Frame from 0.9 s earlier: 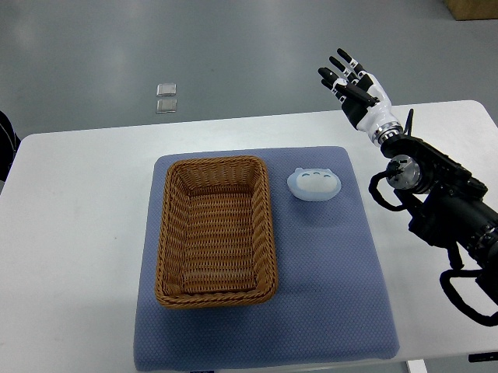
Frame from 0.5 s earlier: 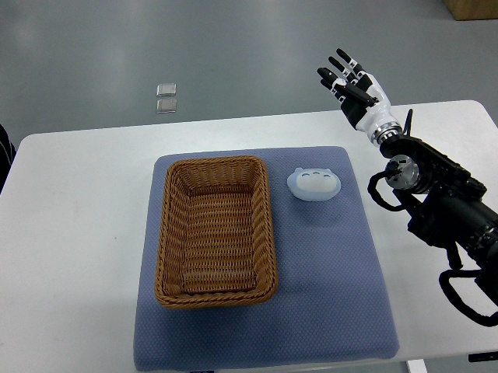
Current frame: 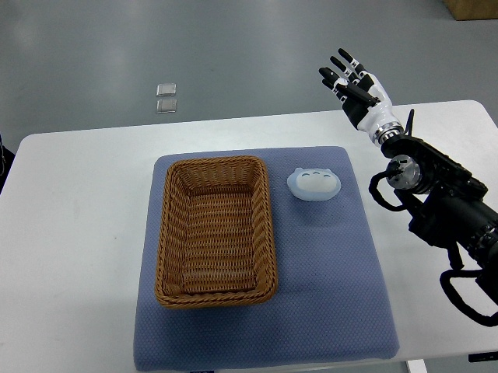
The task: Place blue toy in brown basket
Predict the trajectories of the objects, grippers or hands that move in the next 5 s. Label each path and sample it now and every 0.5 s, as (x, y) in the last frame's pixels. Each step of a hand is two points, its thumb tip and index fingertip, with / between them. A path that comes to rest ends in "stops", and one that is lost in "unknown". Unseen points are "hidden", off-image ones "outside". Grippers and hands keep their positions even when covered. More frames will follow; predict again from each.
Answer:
blue plush toy: (314, 184) (314, 184) (314, 184) (314, 184) (314, 184) (314, 184) (313, 184) (315, 186) (317, 172) (292, 128) (244, 150)
five-fingered robot hand: (338, 87)/(340, 51) (338, 84)/(341, 48) (330, 87)/(336, 45) (318, 104)/(320, 55) (328, 160)/(297, 119) (338, 184)/(301, 151) (327, 200)/(292, 168) (317, 204)/(291, 180) (311, 183)/(295, 164) (284, 137)/(269, 116) (236, 160)/(219, 138)

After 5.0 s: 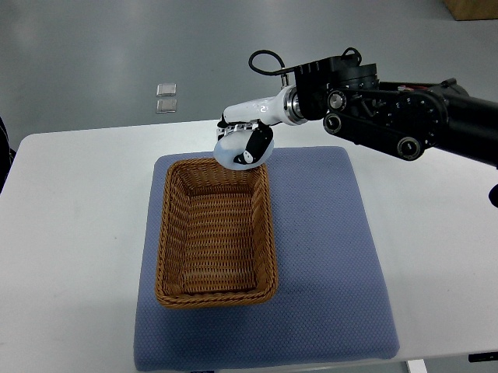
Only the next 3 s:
blue plush toy: (244, 151) (216, 186) (208, 221) (206, 238) stops
five-fingered robot hand: (236, 160)/(219, 138) (214, 200)/(190, 176) (211, 201)/(177, 173) (202, 120)/(185, 76) (236, 97)/(231, 56) (283, 94)/(285, 61) (330, 92)/(339, 65)

